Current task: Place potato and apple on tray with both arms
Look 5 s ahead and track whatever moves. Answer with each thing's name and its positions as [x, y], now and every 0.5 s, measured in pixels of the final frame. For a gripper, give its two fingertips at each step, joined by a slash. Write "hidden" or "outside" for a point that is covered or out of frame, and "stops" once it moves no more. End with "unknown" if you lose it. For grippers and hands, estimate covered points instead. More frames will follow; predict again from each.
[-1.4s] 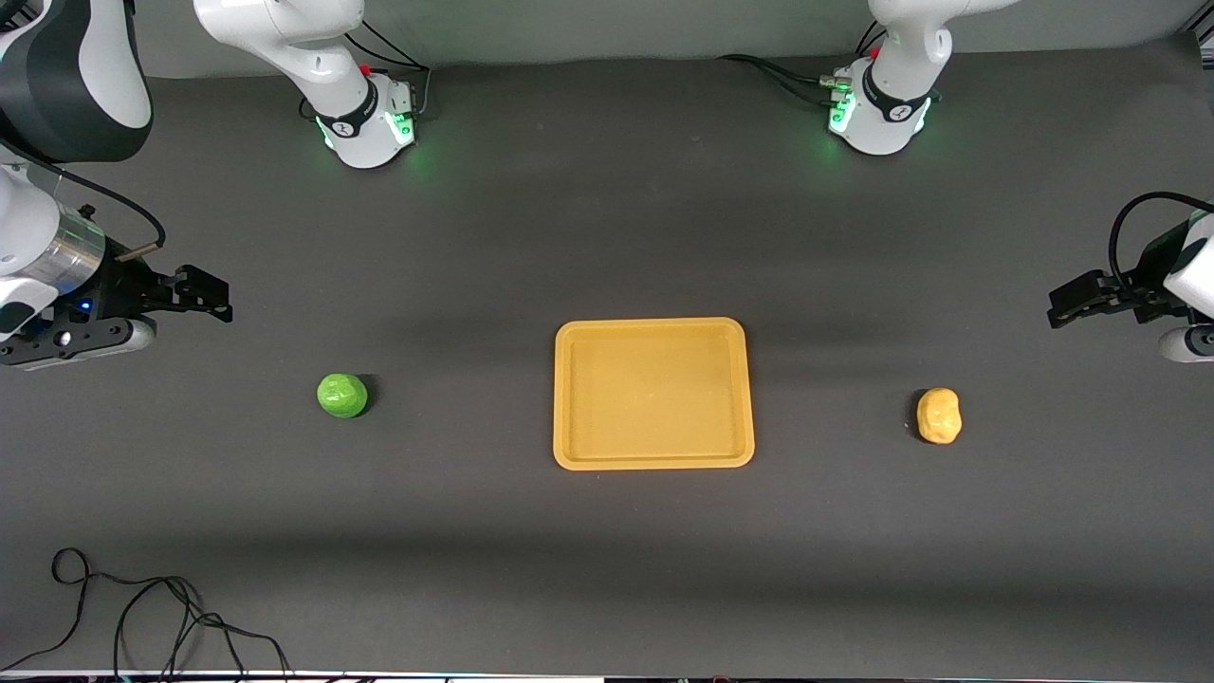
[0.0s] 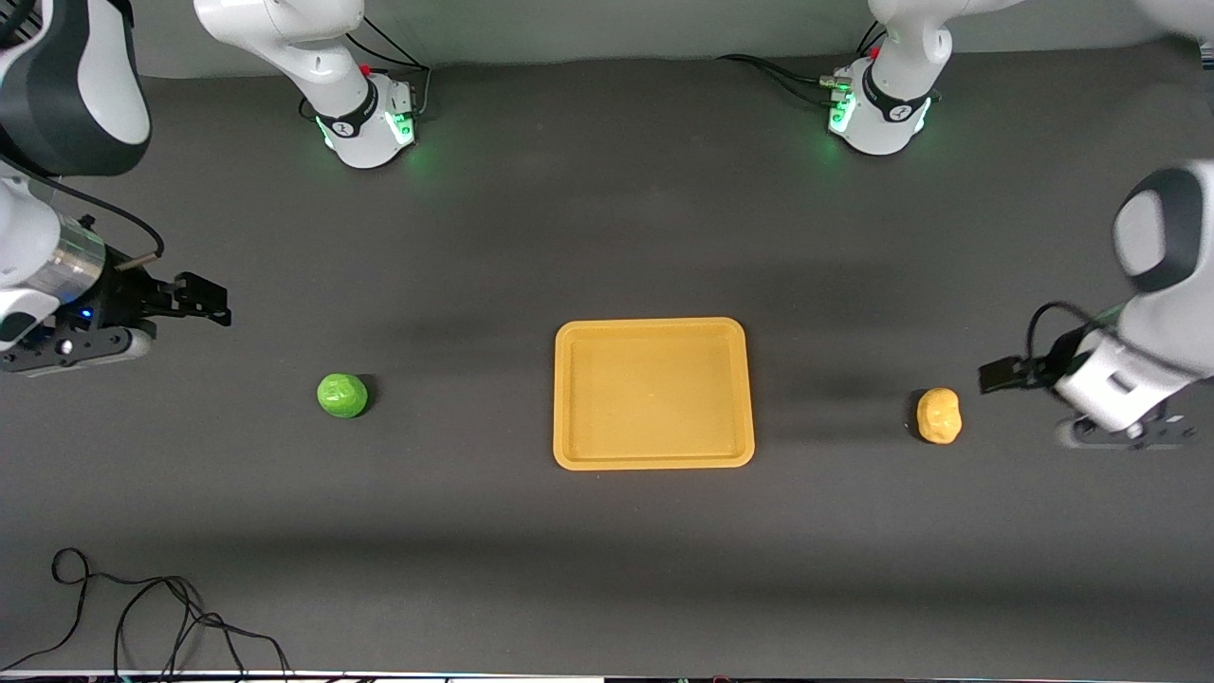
green apple: [341, 395] [341, 395] [341, 395] [337, 393] [325, 390] [314, 387] [307, 378] [304, 367] [327, 354] [435, 338] [550, 340]
yellow potato: [939, 415] [939, 415] [939, 415] [919, 414] [866, 409] [812, 404] hidden hidden hidden [717, 385] [717, 385]
robot's left gripper: [984, 387]/[1051, 387] [931, 428]/[988, 429] [917, 425]/[971, 427] [910, 417]/[955, 420] [901, 421]/[933, 420] [812, 413]/[846, 407] [733, 405]/[764, 398] [699, 390]/[730, 383] [698, 401]/[749, 389] [858, 394]/[923, 387] [999, 333]/[1074, 332]
robot's right gripper: [160, 334]/[228, 321] [226, 370]/[285, 359] [271, 389]/[323, 379] [296, 389]/[345, 381] [324, 395]/[371, 390] [321, 393]/[359, 390] [269, 359]/[312, 354] [274, 359]/[317, 353] [298, 357]/[341, 350] [418, 330]/[463, 326] [530, 326]/[574, 332]

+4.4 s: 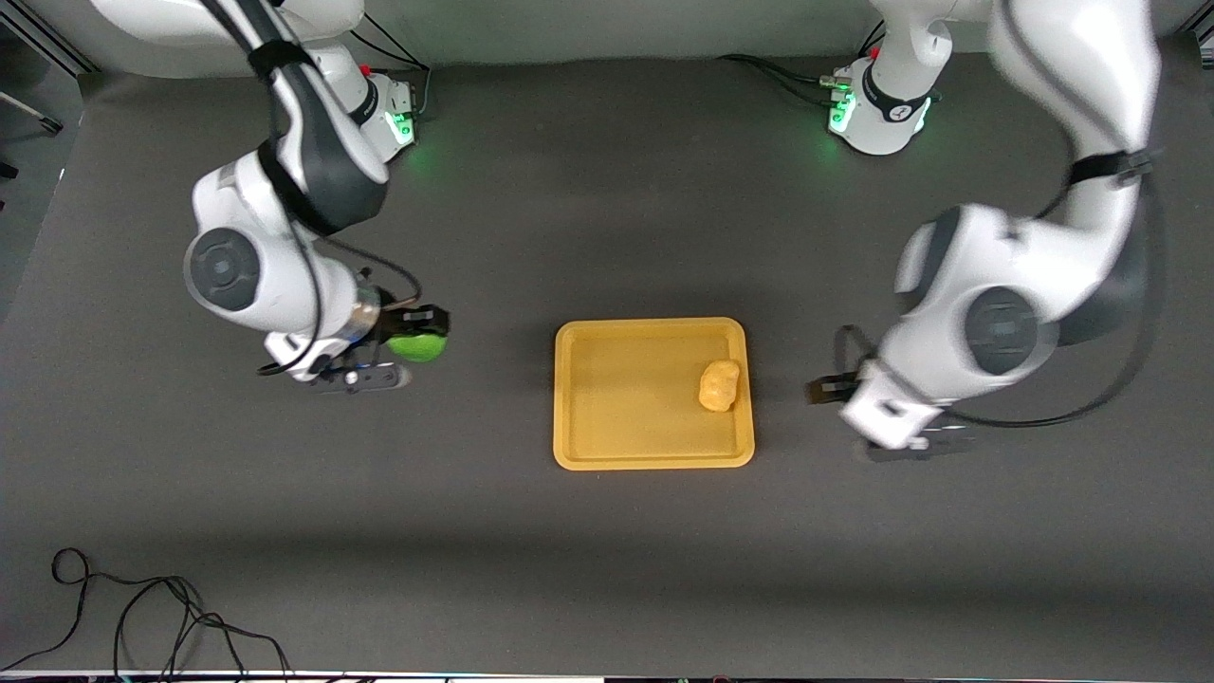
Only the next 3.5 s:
green apple: [417, 338] [539, 338] [613, 350] [622, 372] [630, 391] stops
robot's left gripper: [825, 396]/[887, 388] [988, 342]/[1062, 340] [1030, 315]/[1108, 312] [1021, 315]/[1096, 311] stops
robot's right gripper: [401, 334]/[446, 330] [517, 326]/[562, 332] [595, 342]/[635, 351] [601, 379]/[638, 390] [611, 383]/[648, 394] [593, 390]/[641, 407] [465, 366]/[525, 380] [248, 376]/[317, 373]

